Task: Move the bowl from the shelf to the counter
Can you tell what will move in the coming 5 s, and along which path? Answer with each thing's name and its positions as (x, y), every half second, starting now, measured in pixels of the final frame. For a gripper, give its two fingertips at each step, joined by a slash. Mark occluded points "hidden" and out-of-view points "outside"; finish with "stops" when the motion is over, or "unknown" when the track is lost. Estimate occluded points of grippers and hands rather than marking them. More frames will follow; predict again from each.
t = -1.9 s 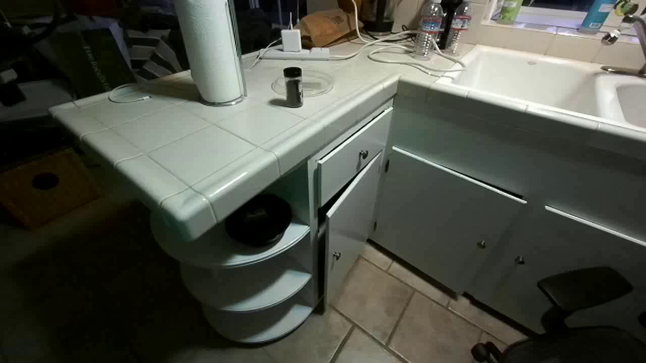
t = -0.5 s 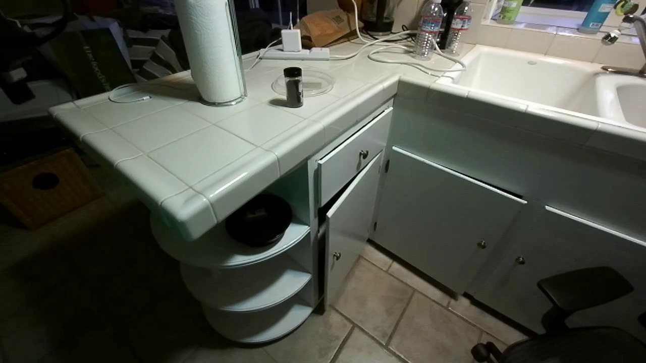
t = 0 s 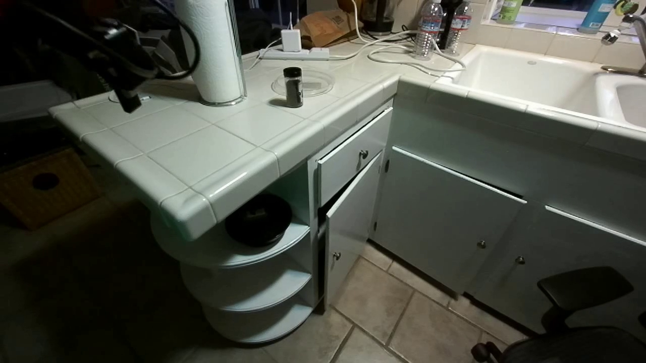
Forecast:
gripper: (132, 107)/(70, 85) (209, 161)/(158, 128) (260, 185)/(217, 150) (305, 202)/(268, 169) (320, 218)/(286, 186) (321, 216)/(286, 184) (311, 220)/(279, 190) (319, 243)/(291, 215) (314, 244)/(289, 220) (302, 239)/(280, 216) (296, 240)/(277, 221)

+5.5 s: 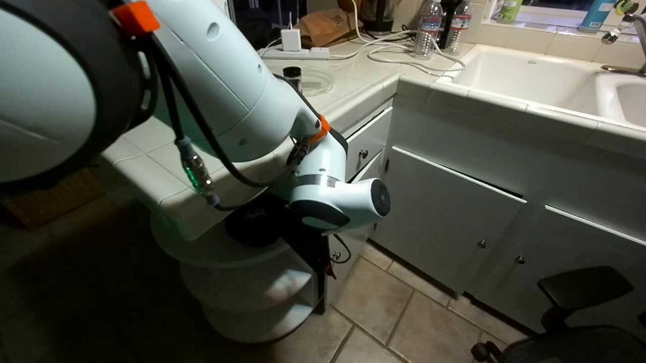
black bowl: (258, 219) (258, 219) (254, 223) (254, 221) (258, 236) (267, 261) (275, 275) (266, 262) (234, 233) (196, 173) (195, 112)
small spice jar with shiny label: (256, 214) (256, 214) (252, 219) (252, 217) (255, 231) (259, 256) (262, 269) (251, 256) (225, 231) (211, 183) (210, 120)
gripper: (285, 232)/(279, 226) (283, 230)/(281, 228) (280, 231)/(278, 230) (282, 231)/(281, 229) (291, 242)/(289, 240) (306, 264)/(304, 262) (324, 265)/(321, 264) (317, 246)/(315, 245) (299, 223)/(296, 222) (261, 167)/(258, 164) (253, 113)/(251, 110)

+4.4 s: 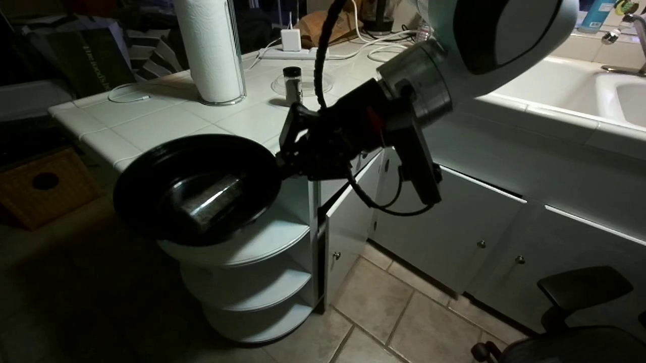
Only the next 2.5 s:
black bowl: (198, 190) (190, 113) (215, 106) (220, 110) (224, 115) (228, 118)
small spice jar with shiny label: (212, 200) (208, 122) (221, 110) (225, 111) (229, 113) (232, 114)
gripper: (270, 182)/(267, 180) (251, 119)/(249, 115) (255, 114)/(253, 112) (264, 122)/(261, 118) (267, 116)/(243, 92) (288, 98)/(239, 76)

